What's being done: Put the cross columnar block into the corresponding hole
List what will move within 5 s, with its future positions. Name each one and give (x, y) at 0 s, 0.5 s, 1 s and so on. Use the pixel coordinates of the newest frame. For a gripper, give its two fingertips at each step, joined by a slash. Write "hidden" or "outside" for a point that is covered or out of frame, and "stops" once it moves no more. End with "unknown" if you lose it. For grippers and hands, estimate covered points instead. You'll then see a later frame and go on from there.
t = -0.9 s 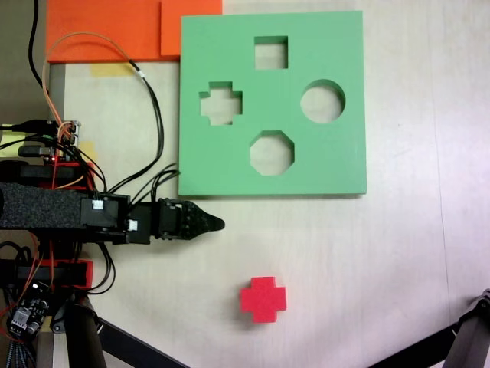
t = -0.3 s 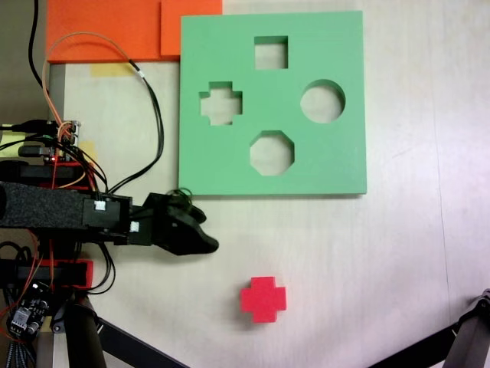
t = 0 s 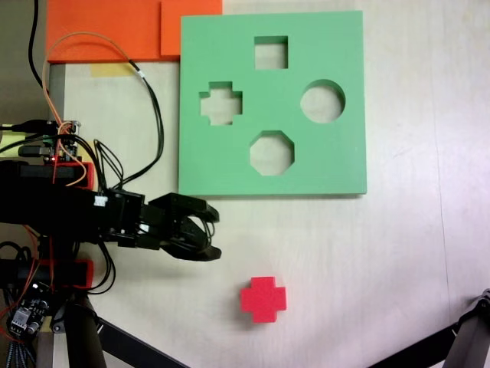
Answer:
red cross-shaped block: (263, 299) (263, 299) (263, 299) (263, 299) (264, 299) (266, 296) (256, 269) (247, 241) (224, 168) (214, 119) (214, 94)
gripper: (221, 254)/(218, 230) (212, 287)/(210, 245) (254, 301)/(248, 251) (259, 324)/(254, 274) (271, 330)/(266, 282) (264, 322)/(261, 277) (246, 295)/(241, 253) (243, 270)/(233, 229) (218, 190)/(217, 148) (198, 139)/(199, 98) (207, 120)/(206, 80)

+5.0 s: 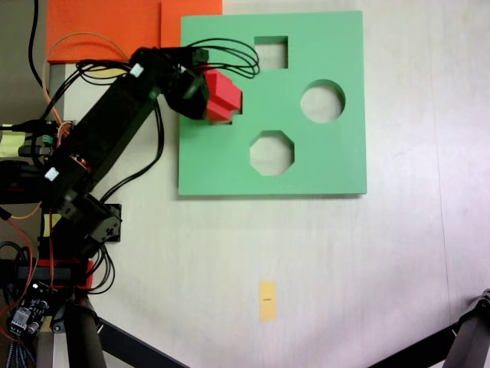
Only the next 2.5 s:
gripper: (207, 120)/(206, 80) (209, 121)/(207, 82) (222, 124)/(214, 78) (231, 128)/(195, 90) (248, 219)/(220, 218) (223, 220)/(200, 222)

